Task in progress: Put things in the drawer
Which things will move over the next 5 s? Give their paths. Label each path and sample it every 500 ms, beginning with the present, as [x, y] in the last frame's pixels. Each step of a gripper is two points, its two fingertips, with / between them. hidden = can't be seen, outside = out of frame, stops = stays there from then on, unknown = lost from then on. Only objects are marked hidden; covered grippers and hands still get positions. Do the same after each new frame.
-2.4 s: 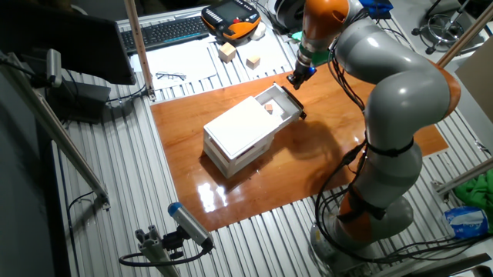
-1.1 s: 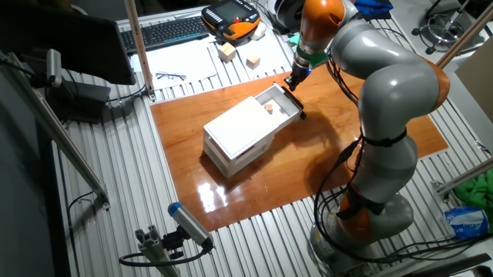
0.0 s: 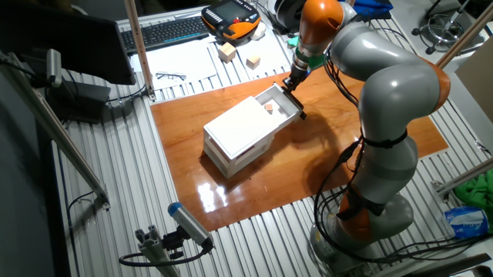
white drawer with black handle: [269, 117] [269, 117] [269, 117] [269, 117] [268, 118] [267, 118] [264, 120] [261, 121] [259, 123] [257, 125] [256, 126]
gripper: [289, 91]/[292, 89] [287, 91]/[291, 89] [286, 92]/[291, 90] [287, 92]/[288, 91] [287, 92]/[288, 91] [286, 92]/[287, 91] [283, 94]/[284, 93] [281, 95]/[282, 95] [279, 97]/[280, 96] [277, 99]/[278, 98] [275, 100]/[276, 100]

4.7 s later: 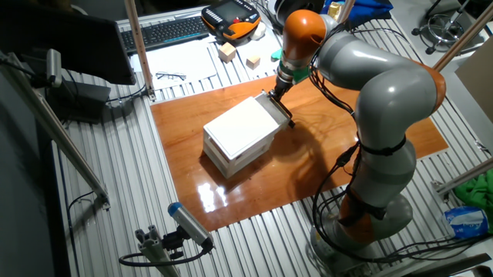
white drawer with black handle: [257, 125] [255, 127] [253, 128] [251, 130] [250, 130] [251, 130] [251, 131] [250, 132] stops
gripper: [276, 100]/[277, 99] [274, 101]/[276, 101] [273, 103]/[274, 103] [272, 104]/[273, 103] [272, 105]/[273, 104] [271, 105]/[272, 105] [271, 105]/[273, 105] [271, 107]/[272, 106] stops

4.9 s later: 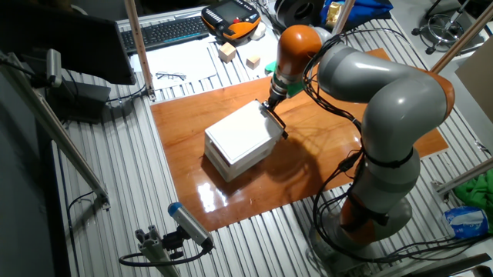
gripper: [270, 109]/[271, 109] [269, 111]/[270, 110] [269, 112]/[270, 111] [268, 113]/[269, 112] [268, 114]/[269, 113] [267, 114]/[270, 113] [264, 116]/[273, 111] [267, 111]/[276, 106] [275, 104]/[280, 101] [287, 95]/[287, 95] [292, 93]/[292, 93]

